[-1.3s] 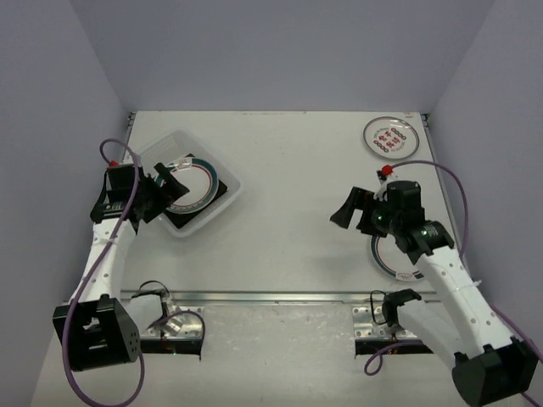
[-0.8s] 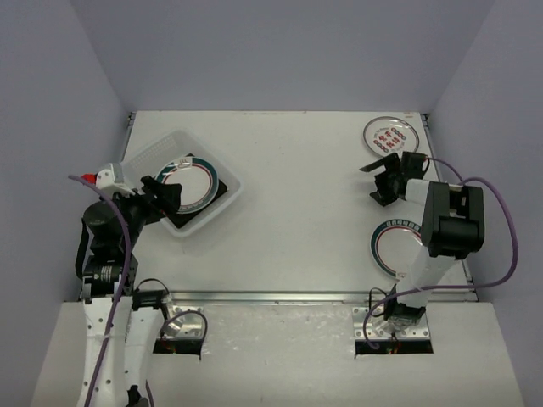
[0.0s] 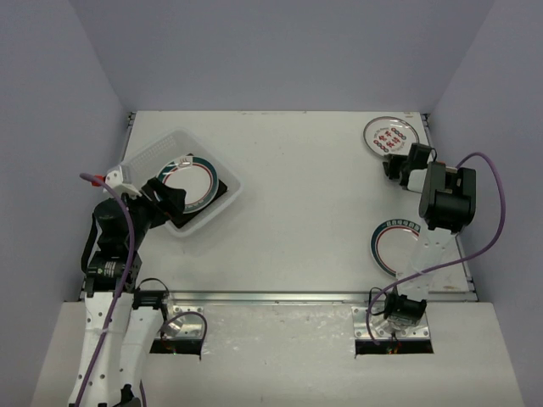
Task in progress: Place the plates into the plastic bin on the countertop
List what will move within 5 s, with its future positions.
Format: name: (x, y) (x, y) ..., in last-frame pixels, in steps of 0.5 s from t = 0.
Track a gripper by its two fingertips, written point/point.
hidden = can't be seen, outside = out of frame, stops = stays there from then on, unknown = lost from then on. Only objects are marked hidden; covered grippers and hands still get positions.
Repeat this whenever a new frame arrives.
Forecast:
white plate with red characters: (391, 137) (355, 135) (288, 137) (212, 169) (196, 176) (188, 180) (184, 183) stops
green-rimmed white plate: (403, 250) (403, 250) (403, 250) (403, 250) (403, 250) (403, 250) (403, 250) (403, 250) (403, 250) (313, 169) (218, 151)
robot's left gripper: (157, 201)/(184, 192) (157, 202)/(184, 193) (145, 201)/(173, 191) (135, 203)/(162, 190) (133, 205)/(161, 191) (136, 204)/(163, 191) (213, 210)/(232, 206) (334, 236)/(356, 236) (379, 242)/(387, 241) (348, 235)/(348, 235) (181, 147)/(181, 147)
robot's right gripper: (387, 157)/(386, 163) (384, 158)/(384, 158) (321, 149)/(321, 149) (229, 167)/(229, 167) (222, 170)/(224, 171) (217, 169)/(238, 173) (330, 193)/(356, 188) (361, 236)/(384, 223) (365, 256)/(386, 242) (361, 257)/(382, 243) (339, 252)/(358, 242)

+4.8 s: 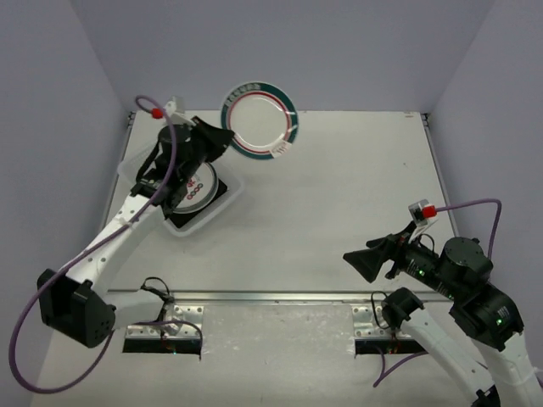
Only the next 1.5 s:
green-rimmed white plate: (260, 120) (171, 186) (183, 186) (186, 181)
robot's left gripper: (238, 137)/(238, 137) (153, 199)/(153, 199) (157, 202)/(169, 188) (165, 207)/(186, 191)
robot's right gripper: (346, 255)/(365, 244) (335, 251)/(354, 241) (335, 249)/(353, 240) (330, 243)/(353, 234)

